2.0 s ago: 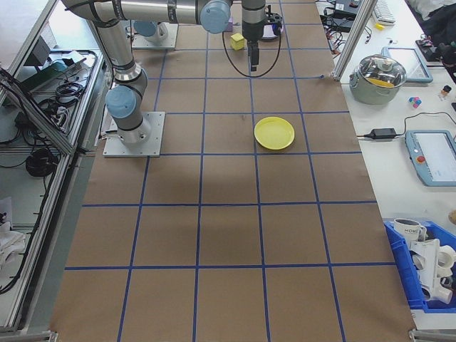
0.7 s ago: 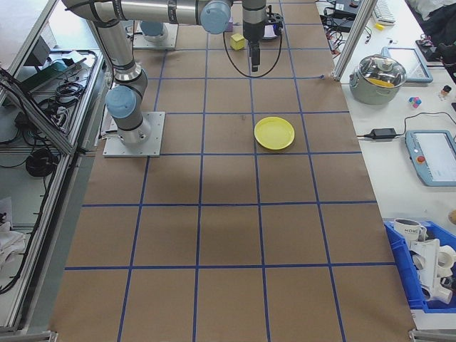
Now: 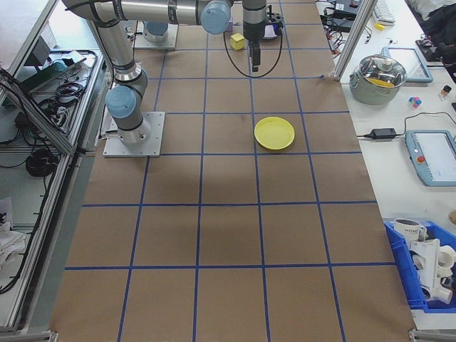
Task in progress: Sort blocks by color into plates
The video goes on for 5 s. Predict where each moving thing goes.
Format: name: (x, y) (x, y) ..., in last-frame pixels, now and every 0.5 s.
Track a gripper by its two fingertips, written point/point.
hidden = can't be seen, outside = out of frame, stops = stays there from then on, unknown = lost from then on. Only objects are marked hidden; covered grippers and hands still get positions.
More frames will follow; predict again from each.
left gripper: outside outside (229, 25)/(229, 20) (229, 26)/(229, 21) (229, 28)/(229, 22) (229, 27)/(229, 22) (229, 27)/(229, 23) (229, 27)/(229, 23) (239, 25)/(239, 21) (251, 23)/(251, 19) (264, 21)/(264, 17)

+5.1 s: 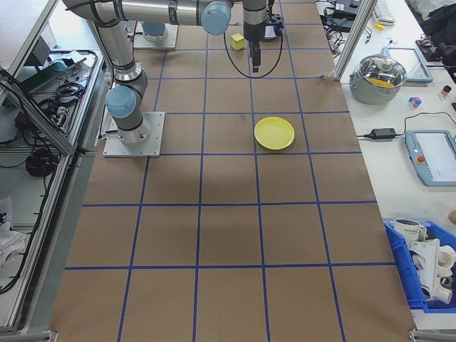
left gripper: (266, 21)/(266, 16) (270, 28)/(270, 23) (268, 28)/(268, 23) (263, 25)/(263, 20) (258, 23)/(258, 18) (250, 22)/(250, 17) (242, 22)/(242, 17) (237, 23)/(237, 18) (237, 28)/(237, 23) (237, 33)/(237, 27) (237, 38)/(236, 32)

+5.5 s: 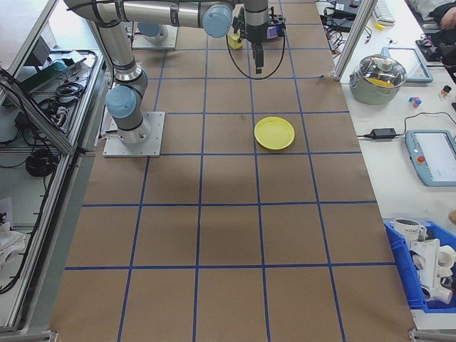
yellow block: (236, 41) (236, 41) (236, 41) (236, 40) (236, 41) (235, 43) (235, 45) (233, 50) (231, 55) (232, 60) (233, 66)
left gripper: (237, 43)/(236, 36) (237, 42)/(236, 36) (237, 41)/(236, 36) (237, 41)/(236, 35) (237, 41)/(236, 36) (237, 44)/(235, 38) (237, 47)/(235, 40) (236, 51)/(234, 45) (233, 57)/(232, 50) (234, 62)/(233, 55) (235, 67)/(234, 61)

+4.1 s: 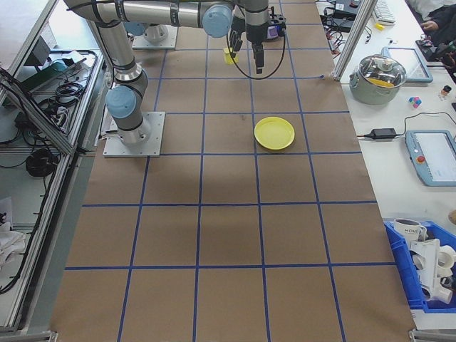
yellow block: (231, 56) (232, 61) (233, 67) (234, 70) (234, 69) (234, 68) (235, 72) (237, 78) (239, 83) stops
left gripper: (233, 58)/(232, 51) (234, 63)/(233, 56) (235, 68)/(234, 62) (236, 72)/(235, 65) (236, 70)/(235, 64) (237, 70)/(235, 63) (237, 72)/(235, 65) (237, 76)/(236, 69) (239, 79)/(237, 71) (246, 63)/(245, 56) (252, 49)/(250, 43)

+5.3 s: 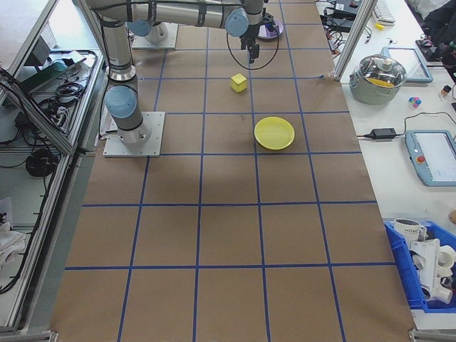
yellow block: (239, 83) (239, 83) (239, 83) (239, 83) (239, 83) (239, 83) (241, 82) (255, 86) (268, 91) (275, 105) (274, 115)
left gripper: (252, 43)/(250, 36) (250, 32)/(249, 27) (249, 28)/(248, 22) (248, 24)/(248, 19) (247, 21)/(247, 16) (246, 20)/(246, 15) stops
right gripper: (252, 63)/(251, 58) (250, 70)/(242, 59) (249, 75)/(239, 64) (247, 80)/(236, 69) (245, 85)/(234, 75) (244, 84)/(236, 76) (244, 84)/(238, 76) (258, 88)/(253, 81) (271, 94)/(267, 86) (278, 108)/(274, 100) (278, 117)/(274, 107)

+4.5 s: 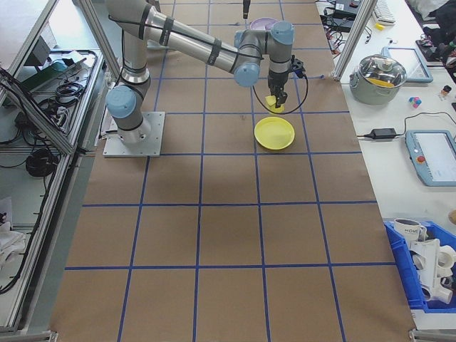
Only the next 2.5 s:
yellow block: (275, 105) (274, 114) (273, 123) (273, 128) stops
right gripper: (278, 108)/(274, 99) (278, 116)/(274, 107) (278, 125)/(274, 115) (275, 116)/(272, 106) (264, 92)/(263, 84) (246, 71)/(245, 64)

